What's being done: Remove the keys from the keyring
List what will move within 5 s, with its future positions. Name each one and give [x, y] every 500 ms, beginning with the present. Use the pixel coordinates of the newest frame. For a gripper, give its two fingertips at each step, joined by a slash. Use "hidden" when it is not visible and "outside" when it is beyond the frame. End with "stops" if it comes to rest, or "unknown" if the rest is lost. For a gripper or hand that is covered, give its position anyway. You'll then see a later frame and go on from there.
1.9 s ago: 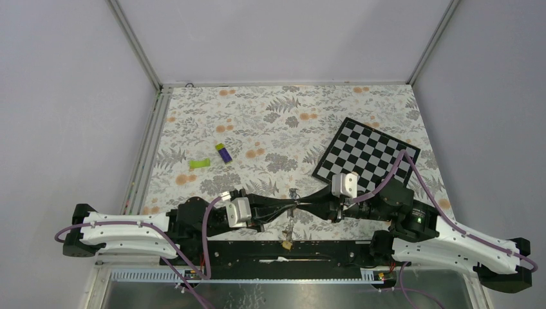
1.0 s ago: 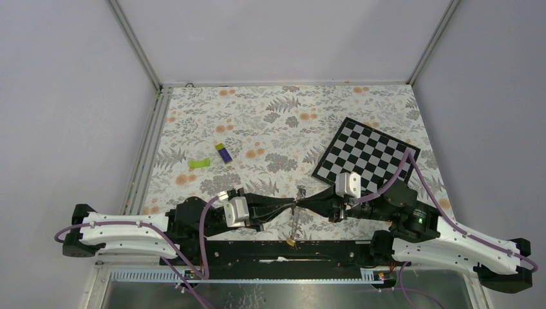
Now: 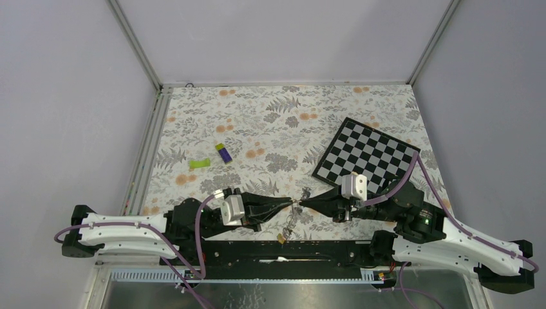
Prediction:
large metal keyring with tagged keys: [295, 214] [296, 214] [297, 214] [299, 213] [299, 211] [302, 210] [302, 220] [293, 232] [289, 229] [293, 219] [295, 213]
robot's left gripper: [292, 200]/[292, 200] [292, 201]/[292, 201] [295, 201]/[295, 201] [297, 201]/[297, 201] [302, 203]/[302, 203] [298, 202]/[298, 202] [296, 203]/[296, 203] [294, 205]/[294, 205] [291, 202]/[291, 202] [278, 187]/[287, 195] [268, 184]/[285, 190]
robot's right gripper: [299, 201]/[299, 201] [300, 202]/[300, 202] [301, 201]/[301, 201] [301, 200]/[301, 200] [298, 198]/[298, 198] [303, 195]/[303, 195] [309, 196]/[309, 196] [318, 194]/[321, 185] [302, 207]/[305, 194] [312, 193]/[324, 188] [318, 195]/[335, 194]

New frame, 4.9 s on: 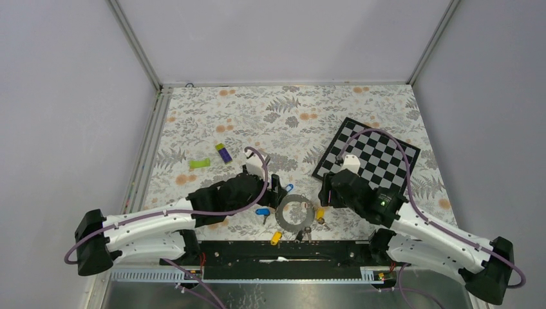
robot's left gripper: [269, 184]/[286, 191] [256, 184]/[277, 189] [258, 183]/[280, 189] [266, 188]/[285, 189] [262, 187]/[278, 186] [253, 199]/[268, 199] [252, 201]/[268, 200] [252, 197]/[268, 197] [252, 198]/[268, 197] [251, 198]/[267, 197] [252, 193]/[272, 195]
robot's right gripper: [318, 195]/[334, 194] [307, 194]/[332, 193] [305, 181]/[330, 181] [318, 191]/[341, 189] [318, 197]/[337, 196] [306, 194]/[320, 193] [294, 189]/[305, 187] [300, 194]/[308, 193] [303, 195]/[303, 195] [297, 190]/[297, 190] [297, 191]/[308, 188]

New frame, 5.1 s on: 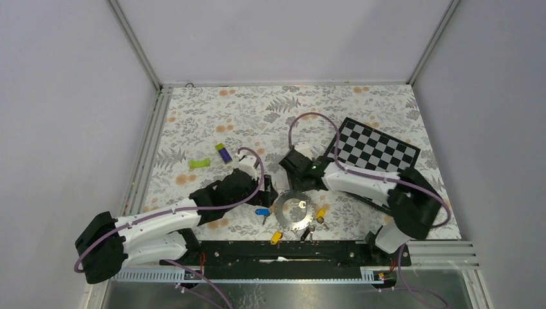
robot's left gripper: [257, 189]/[277, 193] [292, 191]/[300, 205] [301, 197]/[304, 211] [300, 197]/[303, 209] [303, 198]/[305, 209] [309, 205]/[309, 205] [305, 207]/[305, 207] [302, 206]/[302, 206] [302, 207]/[302, 207] stops
robot's right gripper: [295, 187]/[309, 184] [322, 174]/[340, 175] [336, 176]/[354, 177] [338, 178]/[355, 179] [338, 179]/[355, 180] [339, 179]/[355, 180] [336, 185]/[351, 186] stops

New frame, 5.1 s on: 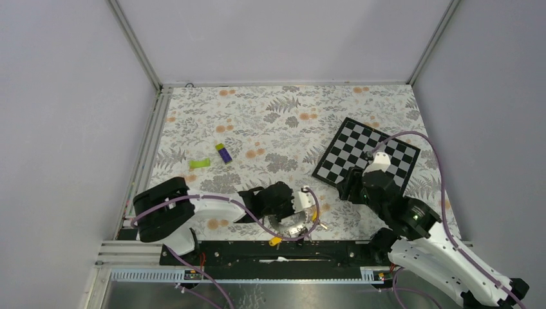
large metal keyring with tagged keys: [289, 218] [281, 213] [286, 194] [289, 193] [292, 196] [295, 198] [298, 198] [296, 199] [299, 199] [302, 197] [302, 195]
robot's left gripper: [294, 209]/[294, 209] [294, 194]/[294, 194] [290, 178]/[290, 178] [295, 166]/[295, 166] [297, 170]/[297, 170] [299, 177]/[299, 177] [300, 179]/[300, 179] [301, 181]/[301, 181] [301, 181]/[301, 181] [299, 179]/[299, 179] [296, 177]/[296, 177]
robot's right gripper: [337, 184]/[352, 185] [338, 179]/[351, 179] [329, 182]/[340, 178] [311, 191]/[317, 177] [310, 183]/[315, 165] [304, 186]/[307, 168] [299, 188]/[301, 171] [298, 186]/[299, 174] [298, 182]/[298, 181] [302, 180]/[302, 180] [306, 178]/[306, 178]

